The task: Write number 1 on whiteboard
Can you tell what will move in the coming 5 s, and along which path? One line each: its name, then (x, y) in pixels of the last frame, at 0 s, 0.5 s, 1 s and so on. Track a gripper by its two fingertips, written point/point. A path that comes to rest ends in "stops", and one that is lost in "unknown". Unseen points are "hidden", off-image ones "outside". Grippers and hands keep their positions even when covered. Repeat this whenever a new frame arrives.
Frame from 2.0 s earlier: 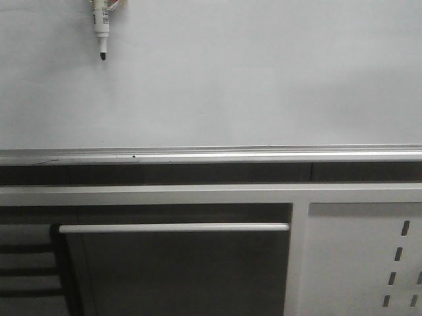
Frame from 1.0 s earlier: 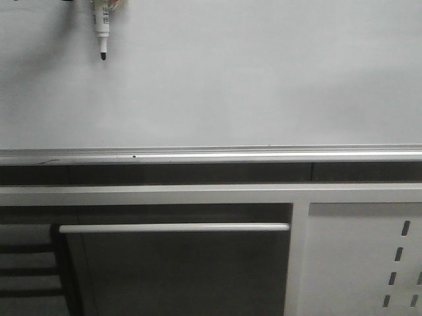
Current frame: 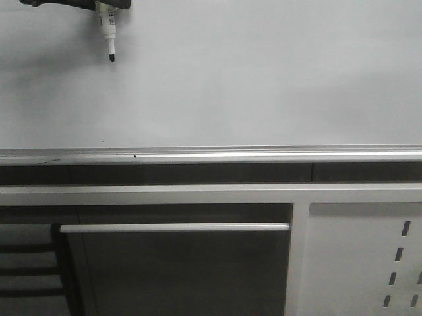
white marker with taped red magnet: (109, 21) (118, 13) (167, 37) (216, 61) (236, 74) (236, 81) (237, 86) (302, 27) (322, 7) (297, 5) (231, 3)
left gripper: (129, 4)/(104, 5) outside outside (241, 105)/(232, 93) (241, 110)/(232, 97) (245, 112)/(233, 99) (257, 61)/(236, 55) outside outside outside outside

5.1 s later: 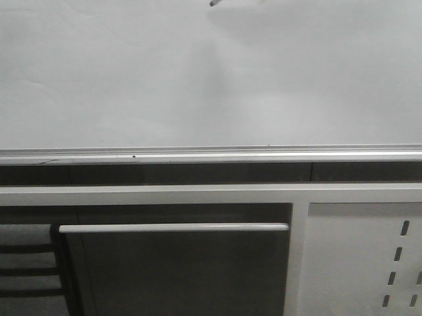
white marker with taped red magnet: (216, 2) (241, 51) (212, 35) (186, 27) (166, 24) (164, 31) (158, 33) (166, 38) (147, 35) (89, 20) (64, 12)
left gripper: outside outside outside outside outside (161, 7)/(150, 3) (167, 13)/(155, 8) (174, 19)/(161, 13) (178, 22)/(165, 16) outside outside

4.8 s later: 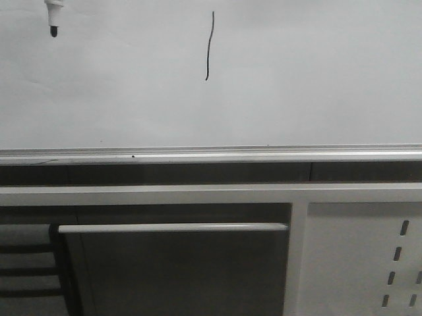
white marker with taped red magnet: (54, 11) (79, 14) (103, 18) (116, 19) (112, 18) (107, 16) stops
left gripper: outside outside outside (122, 0)/(102, 0) outside outside outside outside outside outside (109, 0)/(89, 0)

